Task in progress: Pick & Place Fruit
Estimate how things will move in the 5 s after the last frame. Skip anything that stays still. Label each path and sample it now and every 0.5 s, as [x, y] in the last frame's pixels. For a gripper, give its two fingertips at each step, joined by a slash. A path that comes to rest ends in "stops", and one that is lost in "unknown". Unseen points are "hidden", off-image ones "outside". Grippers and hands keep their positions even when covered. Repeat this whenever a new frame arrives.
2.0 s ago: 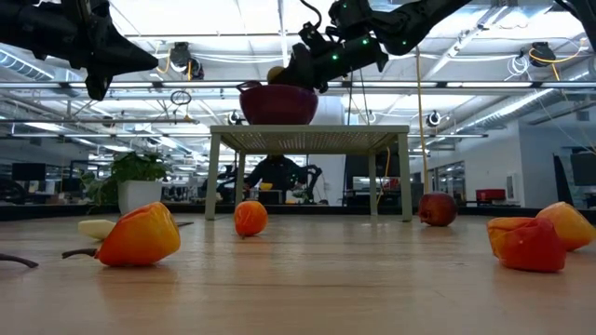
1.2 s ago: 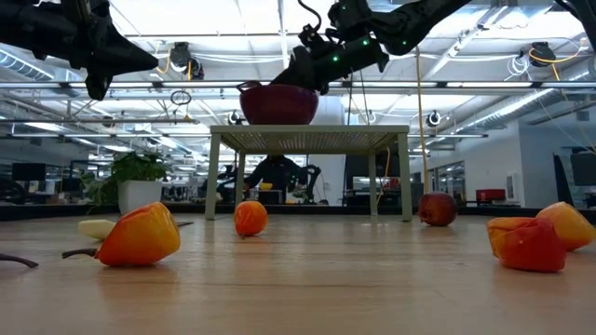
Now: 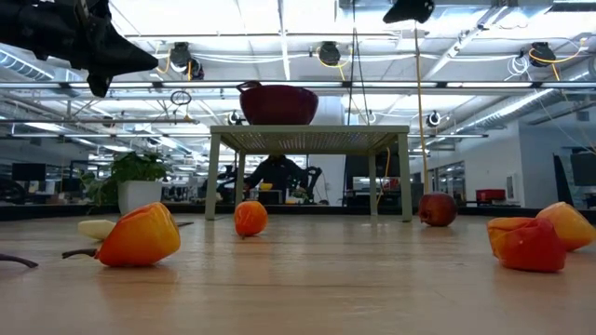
robot's left gripper: [159, 64]/[159, 62] [159, 66]/[159, 65] [159, 66]/[159, 64] [160, 64]/[159, 63] [162, 49]/[162, 47] [163, 45]/[162, 43] stops
robot's right gripper: outside/[385, 23] outside/[442, 10] outside outside outside outside outside outside outside outside outside

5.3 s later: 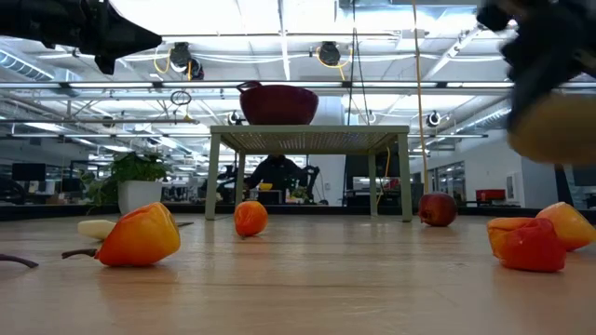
brown kiwi: [561, 128] [488, 88] [416, 47] [355, 15] [332, 27] [295, 47] [272, 62] [264, 71] [264, 77] stops
robot's right gripper: [514, 134]/[561, 163] [376, 16]/[388, 53] outside [346, 4]/[353, 8] [325, 0]/[328, 21] [284, 38]/[291, 50] [256, 54]/[264, 65] [254, 58]/[263, 69] [253, 70]/[262, 80] stops

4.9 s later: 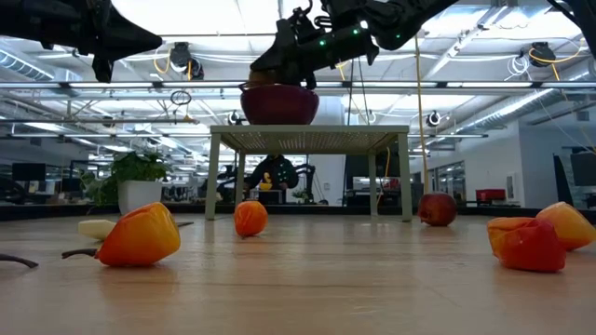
robot's left gripper: [163, 43]/[163, 41] [163, 42]/[163, 41] [163, 43]/[163, 41] [166, 31]/[166, 30] [210, 43]/[211, 42] [229, 68]/[229, 67] [239, 79]/[239, 79] [252, 83]/[252, 83] [246, 47]/[246, 46] [212, 15]/[212, 15] [202, 20]/[202, 20]
robot's right gripper: [253, 67]/[263, 78] [254, 62]/[265, 73] [258, 52]/[267, 61] [281, 44]/[282, 45] [332, 29]/[332, 29] [378, 16]/[378, 16] [398, 14]/[398, 14] [404, 8]/[404, 8] [404, 12]/[404, 12] [407, 29]/[407, 29] [421, 41]/[421, 41]

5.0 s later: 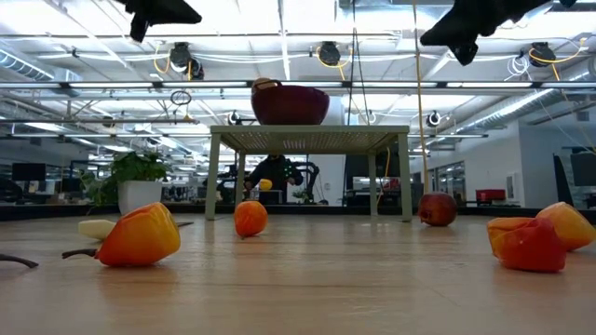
dark red pomegranate: [438, 209] [438, 209] [438, 209] [438, 209] [438, 209] [438, 209] [441, 209] [444, 209] [441, 207] [413, 176] [309, 46]
robot's left gripper: [202, 20]/[202, 20] [193, 33]/[193, 33] [174, 58]/[174, 58] [165, 61]/[165, 61] [161, 68]/[161, 66] [158, 79]/[158, 78] stops
robot's right gripper: [421, 41]/[421, 41] [437, 50]/[437, 51] [437, 76]/[437, 76] [463, 138]/[453, 138] [471, 175]/[443, 170] [465, 197]/[432, 187] [454, 204]/[423, 192] [462, 222]/[429, 209] [458, 220]/[431, 210] [423, 188]/[403, 182] [306, 39]/[308, 58]

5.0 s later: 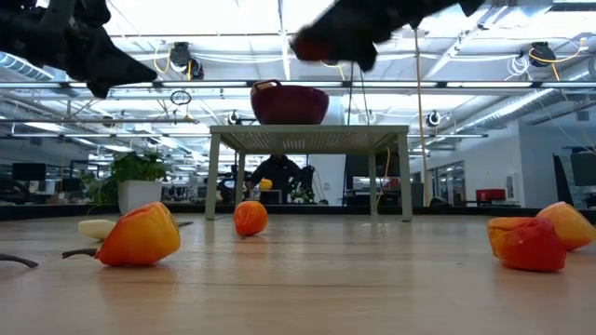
dark red pomegranate: [309, 46] [301, 9] [308, 21] [307, 35] [301, 52] [294, 69] [292, 77] stops
robot's right gripper: [306, 39]/[308, 58] [291, 2]/[301, 17] [298, 17]/[309, 28] [301, 20]/[312, 32] [284, 47]/[295, 56] [280, 68]/[291, 75] [283, 76]/[294, 83] [281, 75]/[292, 83] [283, 78]/[294, 86] [282, 78]/[295, 87] [284, 53]/[298, 64]

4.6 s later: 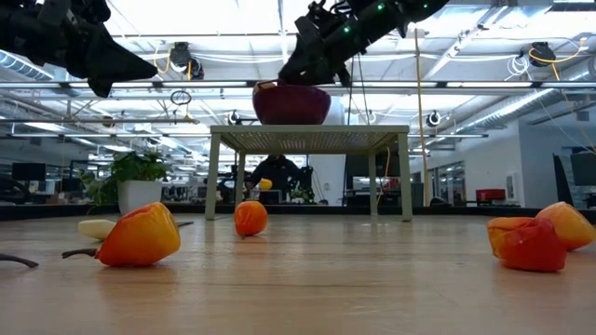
robot's right gripper: [281, 77]/[294, 86] [287, 43]/[299, 54] [302, 26]/[304, 28] outside outside outside outside [538, 16]/[538, 16] [563, 101]/[563, 101] [552, 121]/[552, 121] [551, 116]/[551, 116]

